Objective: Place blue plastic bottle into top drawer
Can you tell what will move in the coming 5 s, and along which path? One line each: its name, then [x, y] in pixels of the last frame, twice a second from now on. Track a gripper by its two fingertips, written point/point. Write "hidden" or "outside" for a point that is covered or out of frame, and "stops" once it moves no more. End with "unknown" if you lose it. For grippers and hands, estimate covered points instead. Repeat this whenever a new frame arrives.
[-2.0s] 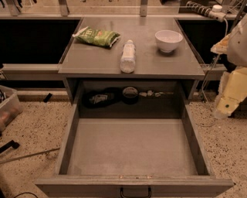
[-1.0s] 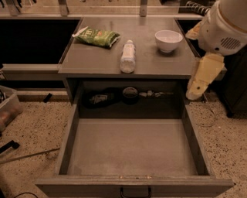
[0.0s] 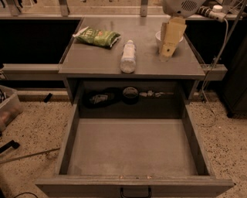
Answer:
robot gripper: [164, 60]/[155, 4] [164, 52]/[152, 0] [167, 47]/[150, 0] [161, 47]/[140, 0] [161, 44]/[136, 0] [160, 44]/[133, 0] [159, 41]/[127, 1] [156, 41]/[121, 4] [150, 45]/[112, 13] [143, 48]/[102, 22] [141, 51]/[101, 26]

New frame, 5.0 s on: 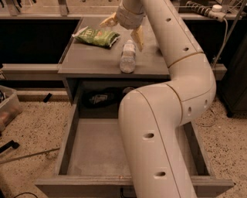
clear plastic bottle with blue label: [128, 57] [128, 57] [128, 57] [128, 57] [125, 56] [124, 56] [121, 55] [125, 56] [122, 49] [117, 43] [113, 45]
robot gripper: [141, 51]/[101, 26] [141, 55]/[102, 29] [140, 57]/[102, 32] [140, 60]/[102, 35] [142, 65]/[104, 43] [142, 65]/[105, 46] [142, 65]/[110, 51] [138, 64]/[116, 53] [131, 57]/[114, 48] [123, 52]/[109, 41] [119, 54]/[106, 42]

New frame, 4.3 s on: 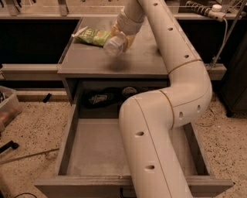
clear plastic bottle with blue label: [118, 43] [115, 44] [111, 46] [113, 43] [123, 32] [133, 20] [142, 12] [144, 14] [150, 9] [151, 4] [151, 0]
robot gripper: [125, 51]/[110, 41] [120, 53]/[107, 42] [116, 55]/[104, 43] [117, 53]/[106, 39] [127, 42]/[117, 25] [137, 32]/[127, 11] [147, 26]/[137, 2] [149, 28]/[138, 3] [153, 24]/[144, 0] [148, 15]/[143, 0] [144, 5]/[142, 0]

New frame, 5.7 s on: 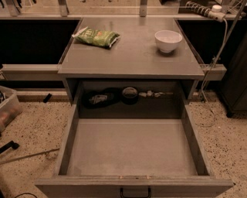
clear plastic bottle with blue label: hidden [178, 1] [147, 30] [139, 42] [136, 66] [134, 96] [135, 112] [137, 110] [137, 115] [136, 123] [137, 130]
robot gripper: outside [157, 15]/[158, 0] [143, 53]/[142, 15] [137, 64]/[136, 26] [134, 86]/[133, 52] [132, 112]/[131, 85] [132, 126]/[131, 102] [134, 123]/[133, 100] [133, 128]/[132, 106] [133, 135]/[132, 115] [134, 141]/[133, 122]

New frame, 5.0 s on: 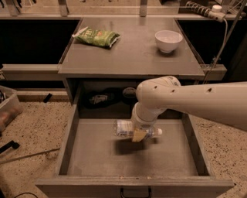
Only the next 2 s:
clear plastic bottle with blue label: [137, 130] [137, 134] stops
robot gripper: [134, 141]/[133, 122] [134, 145]/[134, 126] [134, 147]/[134, 128] [134, 146]/[134, 127] [134, 145]/[134, 124]

